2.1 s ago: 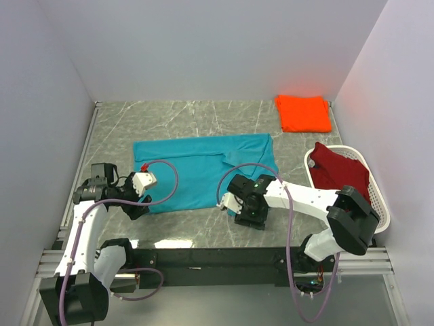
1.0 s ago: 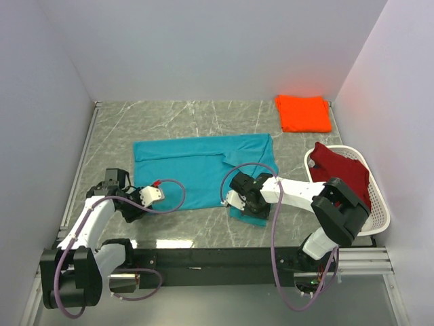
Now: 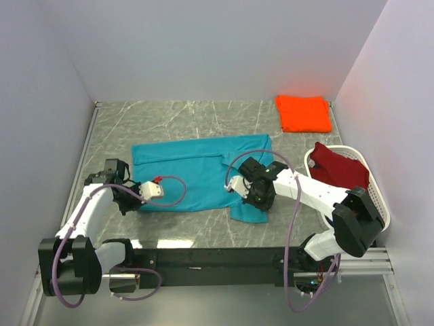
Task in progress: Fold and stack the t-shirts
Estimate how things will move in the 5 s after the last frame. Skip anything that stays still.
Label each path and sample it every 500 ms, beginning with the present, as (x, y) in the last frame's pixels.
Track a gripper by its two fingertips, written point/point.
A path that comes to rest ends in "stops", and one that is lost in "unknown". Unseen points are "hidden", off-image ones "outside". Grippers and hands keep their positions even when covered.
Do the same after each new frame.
teal t-shirt: (205, 175) (205, 171) (203, 166) (204, 164) (204, 163) (204, 162) (204, 162) (204, 162) (204, 162) (204, 164) (204, 169)
robot's left gripper: (138, 209)/(138, 209) (138, 190)/(138, 190) (138, 178)/(138, 178) (137, 173)/(137, 173) (137, 171)/(137, 171) (137, 170)/(137, 170) (125, 159)/(133, 168) (128, 179)/(139, 181) (127, 183)/(139, 184) (135, 188)/(137, 188) (133, 193)/(133, 193)
robot's right gripper: (264, 210)/(264, 210) (262, 180)/(262, 180) (260, 160)/(260, 160) (258, 149)/(258, 149) (257, 146)/(257, 146) (257, 147)/(257, 147) (259, 142)/(264, 135) (268, 168)/(274, 167) (266, 176)/(274, 174) (270, 176)/(271, 176) (278, 182)/(278, 182)

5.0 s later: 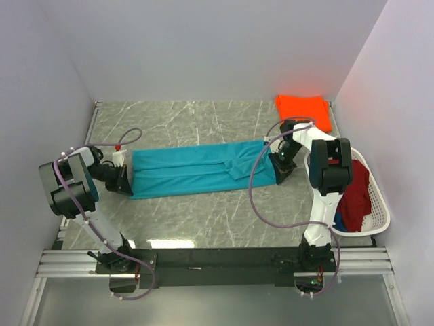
robot's left gripper: (132, 194)/(132, 194) (126, 175)/(133, 177) (200, 165)/(205, 169) (230, 182)/(237, 182) (233, 184)/(241, 182) (237, 176)/(240, 175) (231, 159)/(232, 159) (187, 147)/(194, 145) (147, 160)/(154, 163) (136, 173)/(142, 177) (137, 175)/(141, 178)
robot's right gripper: (279, 184)/(279, 184) (274, 176)/(277, 175) (259, 165)/(264, 165) (259, 170)/(265, 171) (259, 174)/(266, 175) (262, 170)/(264, 170) (259, 157)/(259, 157) (255, 147)/(265, 147) (253, 157)/(262, 154) (254, 156)/(258, 155) (256, 153)/(256, 153)

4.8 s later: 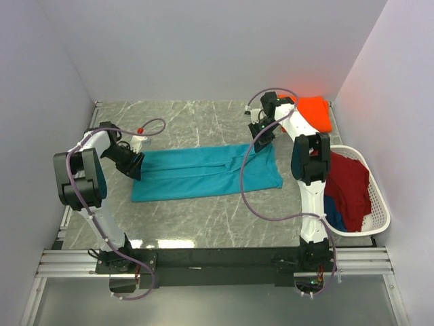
teal t-shirt: (206, 173) (206, 173) (206, 171) (206, 170) (205, 169) (205, 169) (208, 164) (209, 162) (206, 168) (203, 175) (203, 175)
robot's left gripper: (136, 175)/(141, 179) (140, 174)/(141, 175) (138, 173)/(138, 173) (137, 168)/(138, 169) (181, 139)/(187, 145) (217, 149)/(221, 151) (147, 144)/(154, 145) (143, 163)/(150, 168) (152, 171)/(156, 177) (159, 198)/(161, 207) (207, 141)/(211, 144)
robot's right gripper: (256, 152)/(256, 152) (256, 153)/(256, 153) (255, 148)/(255, 148) (254, 145)/(254, 145) (253, 144)/(257, 144) (258, 163)/(259, 163) (258, 146)/(258, 145) (256, 131)/(262, 128) (266, 152)/(272, 151) (270, 155)/(275, 154) (269, 155)/(273, 156)

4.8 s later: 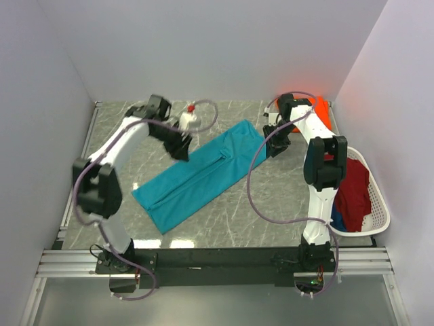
teal t-shirt: (203, 175) (202, 174) (199, 171) (177, 160) (167, 158) (167, 158) (171, 157) (181, 157) (186, 158) (186, 158) (190, 160)
robot's left gripper: (186, 153)/(190, 161) (222, 146)/(223, 146) (211, 142)/(211, 142) (165, 129)/(167, 128) (152, 117)/(165, 122) (163, 137)/(178, 143) (169, 140)/(184, 143) (194, 143)/(209, 144) (184, 144)/(201, 149) (184, 193)/(190, 198) (191, 203)/(193, 204)
robot's right gripper: (267, 157)/(272, 157) (274, 158)/(279, 158) (275, 157)/(279, 158) (275, 155)/(279, 156) (274, 155)/(279, 155) (275, 156)/(279, 156) (275, 156)/(279, 156) (276, 157)/(280, 158) stops

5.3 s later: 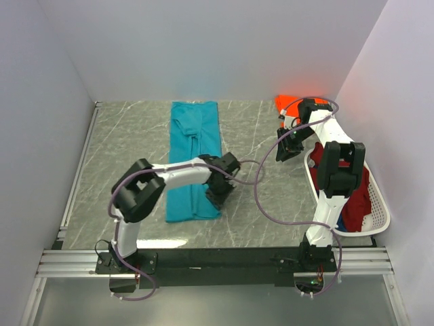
teal t-shirt: (195, 164) (205, 173) (205, 173) (204, 170) stops
robot's left gripper: (219, 210)/(220, 210) (230, 208)/(238, 216) (181, 130)/(190, 130) (189, 128)/(197, 128) (198, 126)/(209, 126) (169, 66)/(189, 73) (163, 147)/(174, 165) (169, 209)/(168, 224) (177, 221)/(173, 234) stops
robot's right gripper: (277, 161)/(281, 161) (275, 164)/(279, 164) (261, 166)/(265, 166) (263, 165)/(267, 165) (264, 162)/(268, 162) (258, 118)/(268, 110) (227, 178)/(231, 158) (237, 231)/(235, 219) (229, 232)/(227, 222) (226, 231)/(225, 224) (225, 222)/(225, 222)

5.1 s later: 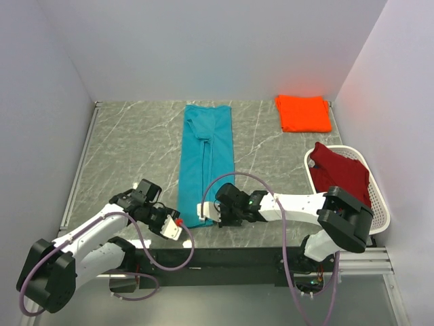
robot's left gripper: (179, 221)/(174, 232) (183, 224)/(178, 233) (185, 225)/(181, 233) (187, 226)/(186, 229) (187, 226)/(187, 226) (187, 227)/(187, 227) (188, 188)/(188, 188) (189, 163)/(189, 163) (190, 155)/(190, 159) (181, 153)/(182, 163) (184, 146)/(188, 154)
robot's right gripper: (226, 221)/(226, 221) (228, 225)/(228, 225) (228, 225)/(228, 225) (228, 226)/(228, 226) (229, 220)/(229, 220) (232, 222)/(232, 222) (231, 182)/(231, 182) (230, 162)/(230, 162) (229, 159)/(229, 158) (238, 151)/(241, 141) (233, 147)/(240, 143)

